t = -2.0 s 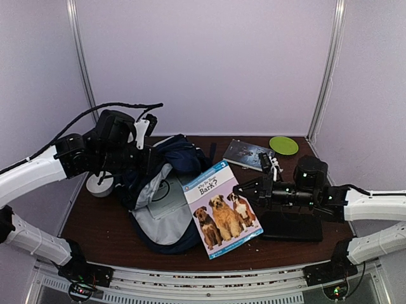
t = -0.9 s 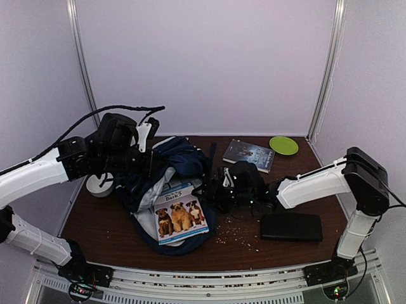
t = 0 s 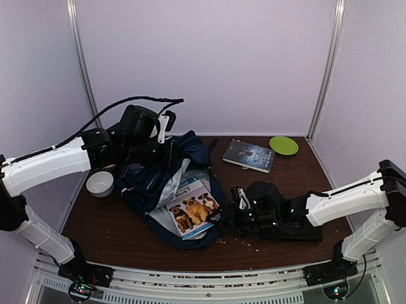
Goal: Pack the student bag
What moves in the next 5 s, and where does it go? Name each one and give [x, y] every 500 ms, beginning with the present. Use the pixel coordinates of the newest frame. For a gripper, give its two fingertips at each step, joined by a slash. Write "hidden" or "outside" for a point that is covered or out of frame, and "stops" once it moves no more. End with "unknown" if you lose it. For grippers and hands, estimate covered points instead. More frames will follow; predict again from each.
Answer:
dog picture book: [191, 208] [191, 206] [191, 206] [190, 205] [189, 201] [181, 198] [167, 193] [165, 192] [166, 196] [167, 198] hidden
robot's left gripper: [180, 153]/[180, 153] [180, 153]/[180, 153] [180, 154]/[180, 154] [181, 155]/[181, 155] [182, 156]/[182, 156] [180, 155]/[180, 155] [180, 157]/[180, 157] [177, 160]/[177, 160] [177, 161]/[177, 161] [179, 167]/[179, 167] [187, 173]/[210, 180]
robot's right gripper: [206, 220]/[218, 228] [207, 213]/[217, 222] [209, 210]/[219, 221] [212, 209]/[222, 221] [216, 209]/[217, 210] [203, 190]/[204, 190] [190, 189]/[190, 189] [181, 180]/[190, 191] [191, 180]/[204, 191] [244, 189]/[259, 195] [301, 190]/[316, 203]

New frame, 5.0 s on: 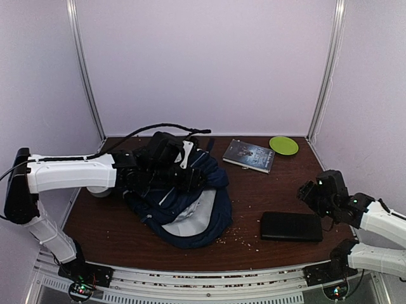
black zip case: [291, 227] [291, 227] [275, 226] [263, 226] [260, 220] [276, 203] [276, 186] [265, 178] [256, 173] [250, 169] [244, 161]
robot's left gripper: [187, 173]/[209, 180] [186, 177]/[210, 185] [205, 182]/[227, 190] [222, 195]/[241, 203] [227, 201]/[246, 210] [213, 168]/[234, 175] [184, 161]/[207, 165] [203, 162]/[210, 157] [209, 166]/[209, 160] [192, 154]/[190, 147] [194, 155]/[189, 149]
robot's right gripper: [299, 189]/[314, 201] [316, 211]/[329, 225] [297, 216]/[307, 228] [284, 220]/[293, 229] [285, 218]/[286, 219] [301, 198]/[302, 199] [303, 175]/[304, 176] [293, 162]/[293, 163] [287, 159]/[287, 159] [288, 156]/[288, 157] [287, 147]/[286, 147]

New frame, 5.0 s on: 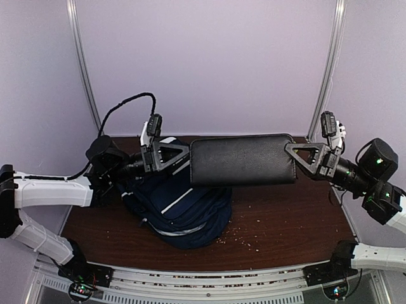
black zip case: [243, 160] [240, 159] [234, 158] [227, 158] [222, 166] [225, 173] [230, 171] [239, 170] [259, 172] [279, 174] [287, 174]
robot's left gripper: [194, 154]/[188, 148] [189, 152]/[180, 148] [186, 149]/[175, 145] [188, 151]/[176, 148] [187, 157]/[184, 156] [184, 159]/[181, 160] [190, 153]/[187, 154] [179, 154]/[179, 159] [193, 193]/[209, 210] [195, 200]/[206, 215] [207, 195]/[219, 212]
robot's right gripper: [286, 147]/[285, 147] [284, 144]/[283, 145] [281, 141]/[280, 142] [267, 144]/[267, 144] [275, 135]/[269, 138] [280, 165]/[274, 163] [263, 175]/[260, 174] [285, 166]/[286, 166] [300, 181]/[302, 182] stops

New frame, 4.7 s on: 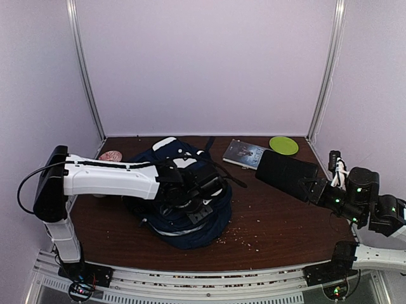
black zip case: [286, 175] [288, 174] [288, 174] [281, 174] [269, 176] [251, 187] [233, 191] [218, 182] [205, 175] [196, 175] [193, 175]
robot's left gripper: [196, 201]/[207, 216] [207, 197]/[220, 214] [202, 198]/[214, 213] [204, 207]/[208, 212] [190, 177]/[190, 177] [181, 157]/[181, 157] [190, 152]/[190, 152] [193, 153]/[193, 153] [190, 156]/[190, 156] [192, 158]/[192, 158] [189, 155]/[189, 155]
robot's right gripper: [301, 181]/[304, 182] [303, 180]/[305, 181] [303, 180]/[305, 181] [302, 180]/[304, 181] [285, 183]/[287, 184] [271, 198]/[272, 200] [253, 196]/[254, 198] [235, 186]/[236, 188] [212, 176]/[213, 179] [203, 169]/[205, 179] [209, 171]/[217, 185]

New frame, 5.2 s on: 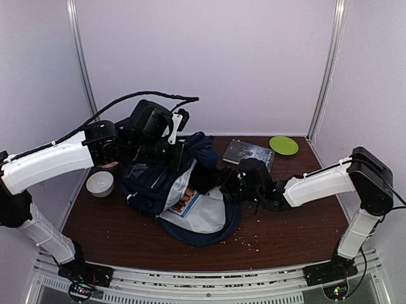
dog picture book: [173, 193] [171, 193] [165, 193] [162, 196] [161, 198] [161, 196] [161, 195] [160, 194] [160, 194] [160, 194] hidden
navy backpack: [180, 189] [180, 189] [178, 189] [178, 190] [178, 192] [180, 193] [177, 194] [174, 194] stops
black zip case: [193, 175] [193, 175] [191, 176] [188, 178] [186, 181] [186, 185] [184, 188] [181, 190] stops
robot's left gripper: [189, 155]/[189, 155] [189, 155]/[189, 155] [189, 155]/[189, 155] [183, 154]/[183, 154] [170, 169]/[170, 169] [167, 181]/[167, 181] [150, 180]/[150, 180] [149, 181]/[149, 181] [148, 180]/[148, 180] [148, 180]/[148, 180] [152, 176]/[175, 185]
robot's right gripper: [211, 176]/[221, 188] [187, 199]/[197, 208] [175, 206]/[181, 211] [183, 196]/[196, 204] [265, 164]/[277, 173] [273, 155]/[280, 164] [269, 158]/[275, 167] [267, 159]/[274, 169] [267, 163]/[270, 167] [268, 169]/[268, 169] [271, 150]/[280, 158]

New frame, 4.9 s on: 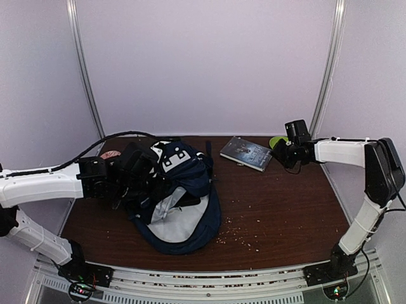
robot's left gripper: [153, 178]/[173, 185] [163, 128]/[188, 138] [203, 126]/[223, 127] [195, 131]/[211, 126] [197, 146]/[212, 141] [194, 144]/[209, 139] [191, 142]/[206, 138] [199, 135]/[214, 130] [209, 155]/[222, 146] [214, 158]/[226, 149] [222, 166]/[233, 157]
robot's right gripper: [271, 152]/[278, 159] [270, 148]/[282, 157] [268, 150]/[277, 160] [265, 140]/[274, 150] [263, 157]/[270, 165] [256, 161]/[258, 163] [242, 158]/[251, 165] [262, 147]/[273, 155] [257, 150]/[267, 157] [254, 157]/[263, 163] [252, 161]/[259, 165]

